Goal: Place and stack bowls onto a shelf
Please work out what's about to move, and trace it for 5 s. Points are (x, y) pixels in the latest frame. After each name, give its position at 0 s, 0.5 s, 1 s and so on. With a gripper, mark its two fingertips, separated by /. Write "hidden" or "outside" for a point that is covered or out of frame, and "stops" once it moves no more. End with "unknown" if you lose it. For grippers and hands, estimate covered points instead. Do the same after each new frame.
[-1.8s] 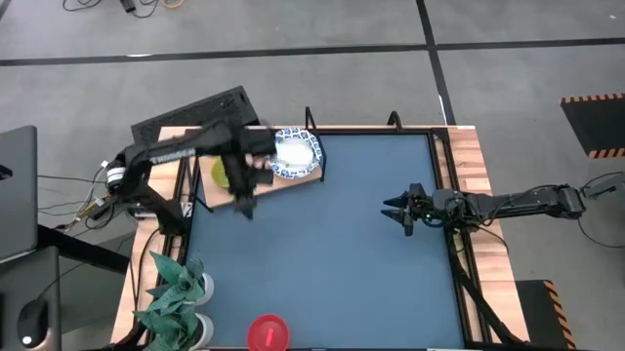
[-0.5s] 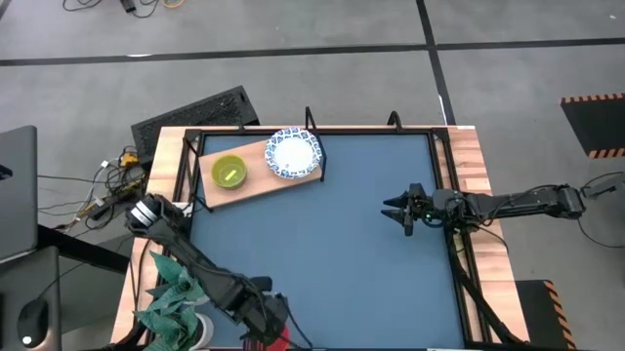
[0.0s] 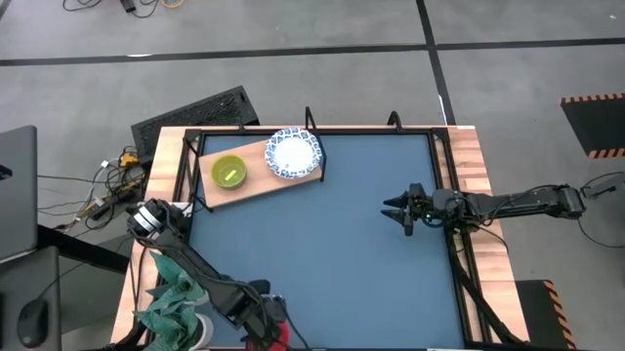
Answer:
red bowl: (268, 333) (270, 328) (270, 324) (268, 320) (264, 315) (265, 239) (254, 204) (239, 183) (225, 162) stops
robot's left gripper: (269, 319)/(269, 330) (266, 315)/(266, 326) (263, 296)/(264, 306) (265, 302)/(265, 311) (266, 298)/(266, 298) (259, 232)/(259, 232) (232, 166)/(232, 166) (224, 147)/(224, 147) (218, 147)/(218, 147) (222, 147)/(222, 147) (223, 148)/(223, 149)

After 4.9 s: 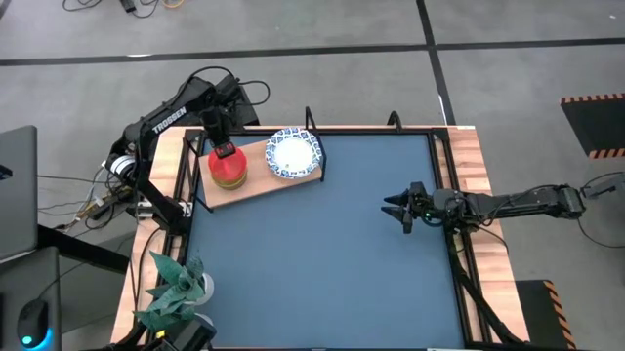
robot's left gripper: (223, 148)/(223, 148) (224, 147)/(226, 152) (225, 147)/(225, 147) (222, 159)/(222, 159) (230, 150)/(230, 150) (229, 133)/(229, 133) (213, 149)/(213, 149) (240, 185)/(240, 185) (243, 213)/(243, 213) (230, 200)/(230, 200) (244, 214)/(244, 214)
robot's right gripper: (382, 209)/(385, 200) (382, 209)/(385, 200) (382, 209)/(385, 200) (382, 209)/(385, 201) (382, 208)/(385, 200) (384, 192)/(385, 186) (405, 171)/(402, 163) (418, 162)/(414, 155) (411, 160)/(410, 154) (411, 168)/(409, 159) (402, 176)/(402, 167)

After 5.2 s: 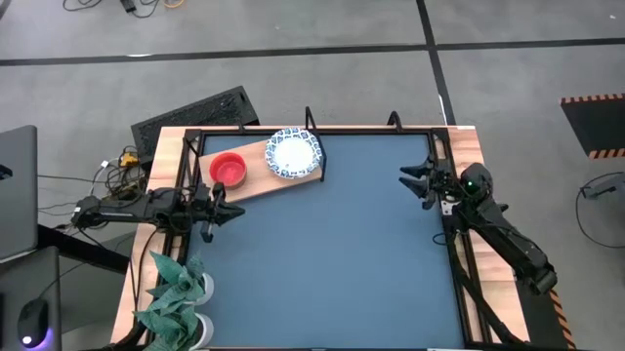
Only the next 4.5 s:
robot's right gripper: (400, 179)/(401, 169) (399, 201)/(395, 190) (389, 192)/(391, 181) stops

